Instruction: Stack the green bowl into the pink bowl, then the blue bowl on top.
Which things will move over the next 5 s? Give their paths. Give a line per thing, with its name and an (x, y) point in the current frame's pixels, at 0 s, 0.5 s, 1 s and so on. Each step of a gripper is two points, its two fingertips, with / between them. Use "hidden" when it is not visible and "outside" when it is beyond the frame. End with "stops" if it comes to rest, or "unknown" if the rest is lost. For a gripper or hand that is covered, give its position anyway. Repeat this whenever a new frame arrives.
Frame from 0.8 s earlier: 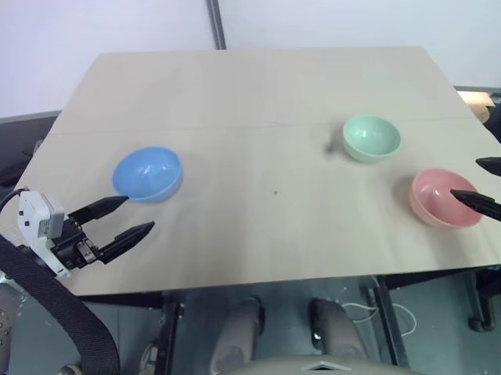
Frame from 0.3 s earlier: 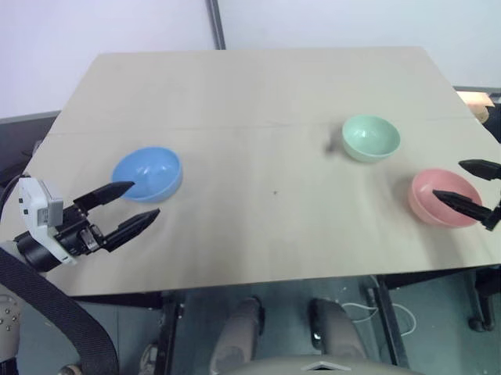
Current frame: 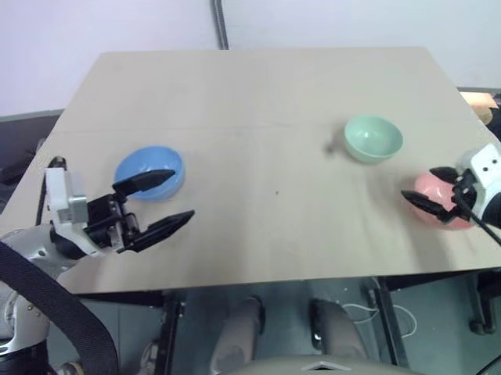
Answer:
pink bowl: (445, 198) (449, 194) (355, 185) (311, 176) (276, 170) (271, 169) (270, 169) (270, 169) (270, 169) (271, 168) (274, 167)
green bowl: (370, 138) (370, 138) (370, 138) (370, 138) (367, 138) (358, 136) (320, 115) (297, 126) (280, 146) (271, 159) (274, 159)
blue bowl: (146, 174) (146, 174) (146, 174) (146, 174) (144, 175) (137, 178) (132, 179) (132, 179) (132, 179) (145, 171) (211, 132)
left gripper: (175, 172)/(195, 211) (196, 170)/(214, 213) (180, 169)/(203, 204) (182, 169)/(207, 202) (185, 163)/(211, 195) (183, 158)/(209, 191) (168, 144)/(198, 170) (156, 149)/(186, 175) (144, 162)/(175, 187) (156, 175)/(174, 191) (219, 152)/(232, 162)
right gripper: (429, 170)/(401, 191) (431, 193)/(418, 203) (353, 202)/(333, 211) (320, 162)/(305, 183) (317, 126)/(306, 153) (343, 139)/(335, 153) (312, 136)/(301, 145) (295, 138)/(284, 158) (284, 144)/(274, 176) (284, 145)/(272, 183) (313, 143)/(295, 177)

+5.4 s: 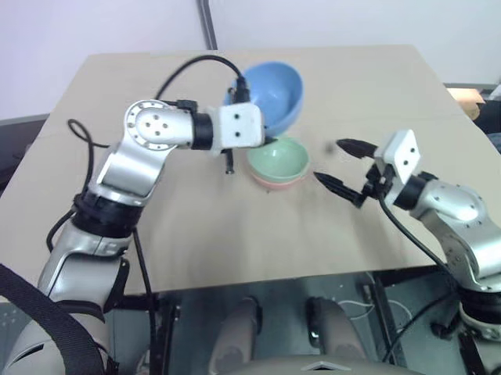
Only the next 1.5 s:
blue bowl: (264, 100) (272, 127) (272, 146) (278, 148)
left gripper: (270, 133)/(279, 139) (263, 119)/(274, 145) (251, 93)/(267, 138) (186, 143)/(217, 169)
right gripper: (336, 141)/(313, 173) (365, 151)/(338, 180) (382, 157)/(353, 184) (387, 153)/(363, 181)

